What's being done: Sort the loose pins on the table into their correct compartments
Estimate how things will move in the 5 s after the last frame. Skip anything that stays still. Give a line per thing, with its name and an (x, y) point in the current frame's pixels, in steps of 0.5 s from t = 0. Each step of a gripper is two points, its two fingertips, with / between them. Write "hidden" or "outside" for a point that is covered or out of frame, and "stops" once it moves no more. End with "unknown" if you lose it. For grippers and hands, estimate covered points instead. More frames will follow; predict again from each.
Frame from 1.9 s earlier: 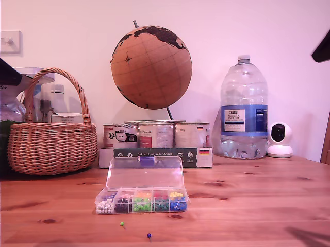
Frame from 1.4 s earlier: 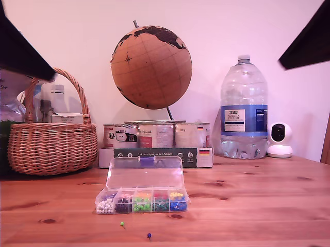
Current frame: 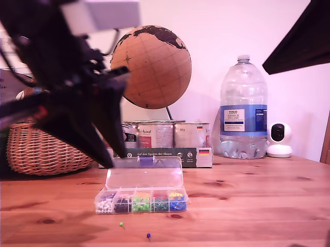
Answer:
robot's left gripper: (121, 160)/(111, 168) (115, 198)/(103, 206) (122, 211)/(111, 220) (121, 212)/(110, 220) (128, 207)/(118, 215) (125, 217)/(115, 223) (127, 217)/(118, 223) (130, 224)/(120, 230) (126, 224)/(116, 229) (121, 223)/(113, 227) (119, 223)/(114, 226)
robot's right gripper: (264, 71)/(264, 72) (263, 70)/(263, 70) (263, 69)/(263, 70) (263, 69)/(263, 70) (263, 69)/(263, 70) (263, 69)/(263, 70) (263, 69)/(263, 69) (259, 65)/(259, 65) stops

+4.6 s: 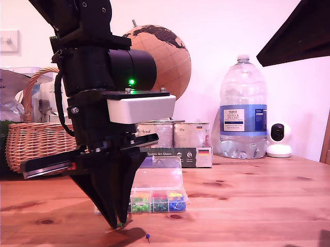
green pin: (121, 225) (121, 225) (121, 225) (121, 225) (120, 221) (124, 204) (135, 188) (145, 172) (141, 183) (141, 184) (141, 200)
robot's left gripper: (120, 223)/(113, 227) (119, 224)/(115, 226) (123, 225)/(118, 227) (121, 226)/(120, 226) (116, 225)/(115, 225) (124, 201)/(123, 202) (142, 174)/(142, 175) (146, 174)/(145, 175) (141, 184)/(140, 184) (140, 184)/(140, 185) (144, 182)/(141, 184)

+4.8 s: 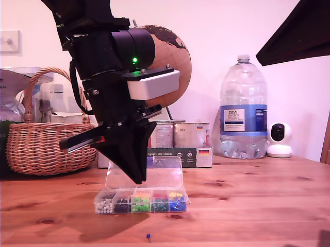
robot's left gripper: (143, 182)/(141, 184) (143, 187)/(142, 187) (154, 189)/(153, 189) (147, 211)/(135, 216) (154, 203)/(137, 211) (158, 215)/(142, 223) (161, 217)/(145, 226) (156, 233)/(139, 241) (157, 233)/(145, 239) (153, 237)/(147, 240) (149, 237)/(146, 239)

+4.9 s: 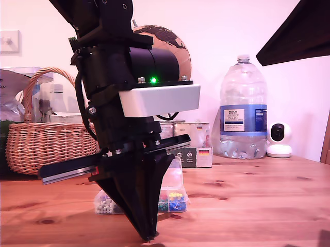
dark blue pin: (148, 238) (146, 232) (143, 225) (141, 219) (126, 195) (111, 171) (110, 171) (111, 177) (110, 183) (111, 188) (110, 196)
robot's left gripper: (149, 237)/(146, 239) (146, 237)/(145, 238) (142, 235)/(141, 236) (140, 219)/(140, 220) (129, 188)/(129, 188) (111, 171)/(110, 171) (110, 172)/(110, 173) (111, 177)/(111, 177) (110, 183)/(110, 183) (112, 188)/(111, 188) (112, 188)/(111, 189)

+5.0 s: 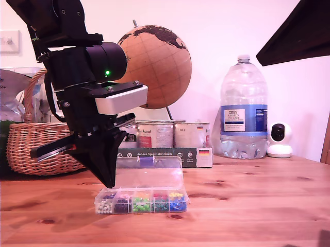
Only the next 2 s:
robot's left gripper: (112, 188)/(111, 189) (119, 117)/(119, 117) (107, 59)/(108, 59) (70, 78)/(70, 78) (30, 44)/(30, 44)
robot's right gripper: (257, 62)/(258, 62) (258, 63)/(258, 63) (283, 45)/(283, 45) (313, 42)/(314, 42) (314, 27)/(314, 27)

